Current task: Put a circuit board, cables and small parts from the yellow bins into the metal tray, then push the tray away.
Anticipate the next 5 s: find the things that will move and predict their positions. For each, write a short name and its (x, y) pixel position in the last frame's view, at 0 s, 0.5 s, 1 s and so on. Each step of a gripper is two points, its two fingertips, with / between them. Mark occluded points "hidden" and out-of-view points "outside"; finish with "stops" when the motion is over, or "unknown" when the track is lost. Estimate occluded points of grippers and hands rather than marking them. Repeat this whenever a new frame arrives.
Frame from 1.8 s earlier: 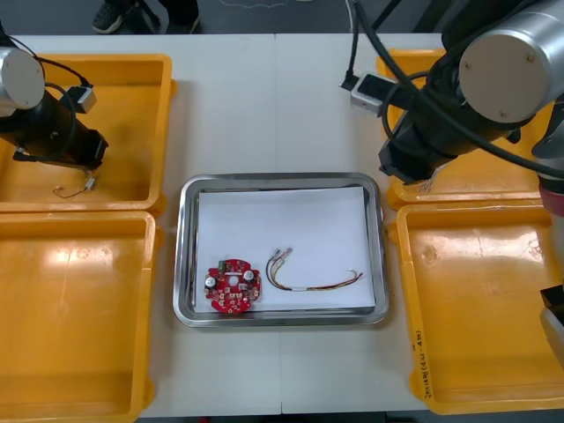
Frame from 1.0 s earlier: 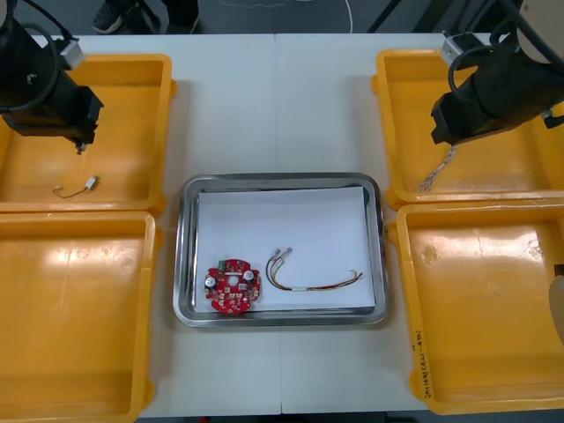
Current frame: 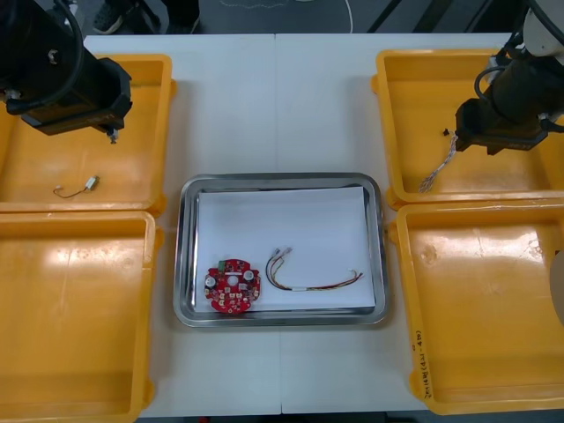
small metallic part with wire lead: (113, 134) (148, 158) (182, 182) (206, 204) (218, 209) (221, 218) (222, 226) stops
gray twisted wire bundle: (443, 159) (443, 159) (443, 159) (443, 159) (443, 159) (438, 159) (434, 158) (431, 157) (424, 152) (418, 153) (415, 161)
robot's left gripper: (122, 126)/(115, 128) (155, 149)/(149, 150) (194, 171)/(188, 172) (215, 200)/(209, 200) (228, 204)/(222, 204) (229, 215)/(223, 215) (231, 223)/(226, 223) (243, 223)/(216, 223) (234, 215)/(205, 215) (229, 179)/(198, 181) (184, 153)/(153, 156)
robot's right gripper: (455, 150)/(481, 153) (446, 152)/(470, 162) (437, 158)/(458, 169) (422, 155)/(442, 168) (420, 168)/(439, 181) (418, 164)/(436, 176) (425, 170)/(426, 170) (423, 171)/(424, 171) (421, 156)/(422, 156) (409, 152)/(410, 152) (408, 169)/(409, 169)

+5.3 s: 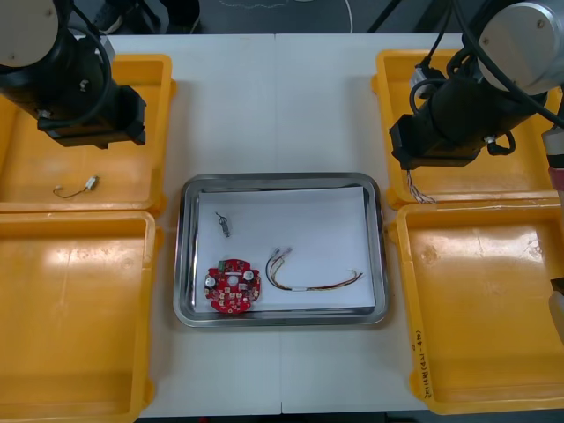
gray twisted wire bundle: (412, 165) (378, 179) (348, 195) (335, 204) (322, 214) (311, 221) stops
robot's left gripper: (146, 143)/(115, 146) (96, 152)/(65, 150) (83, 159)/(57, 150) (80, 164)/(55, 156) (82, 167)/(59, 158) (104, 166)/(82, 157) (103, 176)/(80, 167) (109, 187)/(87, 178) (112, 189)/(90, 180) (108, 190)/(87, 180) (106, 188)/(90, 181)
robot's right gripper: (401, 167)/(401, 168) (374, 180)/(374, 179) (345, 198)/(345, 197) (318, 216)/(318, 216) (315, 217)/(315, 216) (309, 223)/(309, 222) (311, 225)/(311, 224) (309, 237)/(315, 211) (318, 232)/(325, 204) (359, 206)/(372, 179) (373, 198)/(396, 179)

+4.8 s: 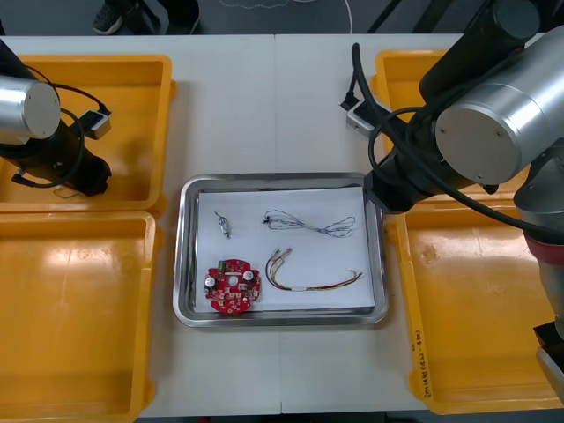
small metallic part with wire lead: (80, 187) (77, 187) (73, 188) (46, 154) (68, 140) (113, 153) (159, 170) (196, 191) (221, 208) (230, 218) (230, 224)
robot's left gripper: (107, 189)/(88, 180) (102, 186)/(97, 184) (95, 185)/(90, 184) (73, 150)/(67, 148) (88, 125)/(81, 125) (132, 141)/(125, 144) (176, 157)/(169, 159) (217, 179)/(210, 180) (236, 201)/(229, 202) (246, 206)/(239, 207) (244, 216)/(237, 217)
robot's right gripper: (368, 197)/(389, 175) (386, 198)/(414, 187) (418, 221)/(447, 215) (435, 238)/(465, 236) (447, 232)/(478, 232) (453, 239)/(483, 239) (454, 245)/(484, 245) stops

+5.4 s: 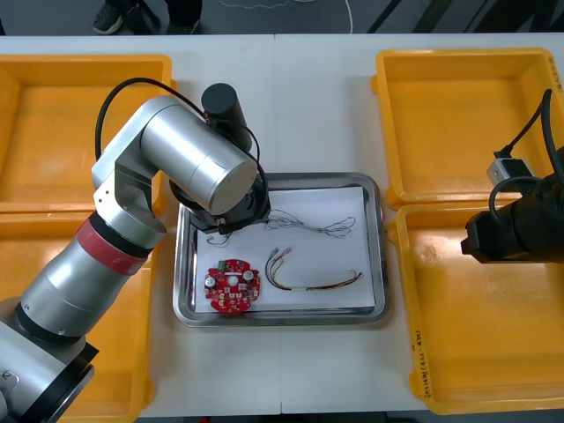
robot's left gripper: (256, 218)/(231, 223) (252, 222)/(224, 227) (239, 202)/(209, 210) (216, 162)/(186, 173) (160, 143)/(130, 155) (98, 134)/(66, 141) (70, 150)/(38, 155) (50, 185)/(16, 189) (38, 206)/(3, 210) (38, 233)/(5, 235) (37, 246)/(3, 249)
robot's right gripper: (459, 250)/(489, 249) (460, 251)/(490, 250) (460, 251)/(490, 250) (460, 251)/(490, 251) (458, 252)/(487, 252) (454, 254)/(484, 253) (439, 261)/(467, 258) (412, 267)/(433, 249) (390, 278)/(404, 252) (366, 292)/(376, 263) (336, 307)/(343, 276)

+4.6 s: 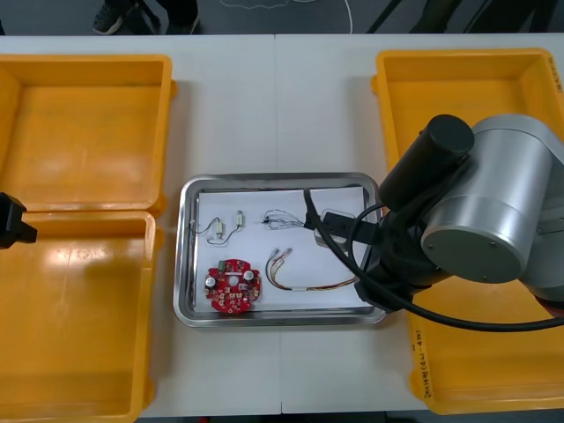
small metallic part with wire lead: (211, 227) (211, 227) (211, 227) (211, 227) (211, 227) (211, 227) (211, 227) (211, 229) (210, 229) (209, 223) (212, 206)
small metallic part with wire lead: (232, 227) (232, 227) (232, 227) (232, 227) (232, 227) (232, 227) (232, 227) (231, 229) (230, 229) (229, 222) (231, 205)
gray twisted wire bundle: (308, 224) (308, 224) hidden (308, 224) (308, 224) (308, 224) (308, 224) (308, 226) (306, 225) (305, 215) (307, 197)
metal tray with white liner: (280, 249) (280, 249) (280, 249) (280, 249) (280, 249) (280, 249) (280, 249) (280, 251) (278, 250) (278, 240) (279, 221)
red circuit board: (233, 286) (233, 286) (233, 286) (233, 286) (233, 286) (233, 286) (233, 286) (232, 287) (230, 288) (231, 279) (232, 259)
multicolored cable with white connectors: (308, 274) (308, 274) hidden (308, 274) (308, 274) (308, 274) (308, 274) (308, 276) (306, 276) (307, 264) (307, 246)
robot's left gripper: (38, 237)/(5, 239) (37, 247)/(3, 249) stops
robot's right gripper: (361, 294)/(370, 264) (329, 309)/(336, 277) (306, 322)/(309, 290) (289, 331)/(289, 299) (283, 338)/(282, 306) (279, 343)/(278, 311) (281, 345)/(279, 314) (280, 342)/(278, 314) (277, 329)/(276, 317) (279, 320)/(278, 308) (284, 295)/(283, 285)

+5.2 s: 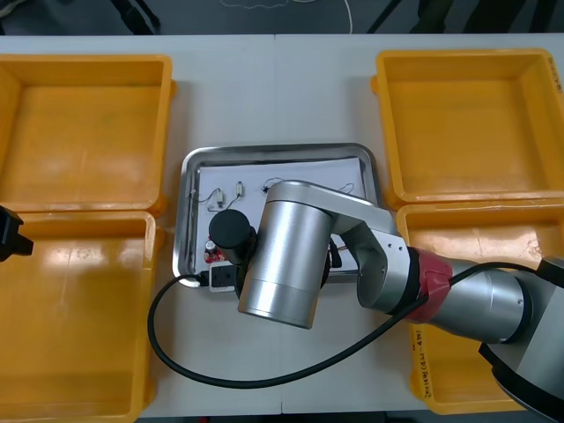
small metallic part with wire lead: (212, 197) (208, 183) (214, 162) hidden hidden (215, 119) (216, 105) (219, 96) (222, 91) (220, 88) (219, 86)
small metallic part with wire lead: (232, 197) (227, 182) (232, 162) (237, 143) (238, 129) (234, 115) (235, 103) (238, 95) (240, 90) (239, 87) (237, 84)
gray twisted wire bundle: (308, 189) (301, 174) (306, 155) (308, 140) hidden hidden hidden (307, 88) (307, 84) (305, 81) (303, 78)
metal tray with white liner: (279, 213) (274, 197) (278, 176) (281, 157) (281, 142) (278, 126) (278, 113) (280, 105) (282, 100) (281, 97) (280, 95)
red circuit board: (232, 249) (227, 234) (232, 212) (237, 190) (237, 174) (235, 158) (236, 144) (238, 135) (240, 130) (239, 128) (238, 126)
multicolored cable with white connectors: (307, 238) (301, 220) (305, 201) (307, 181) (307, 166) (304, 148) (303, 134) (305, 125) (306, 121) (305, 118) (303, 116)
robot's right gripper: (282, 288)/(281, 278) (278, 268)/(277, 259) (281, 246)/(280, 238) (284, 223)/(283, 215) (282, 207)/(282, 200) (282, 187)/(282, 180) (281, 171)/(281, 165) (285, 160)/(284, 154) (283, 156)/(283, 150) (281, 154)/(281, 147) (282, 161)/(279, 135)

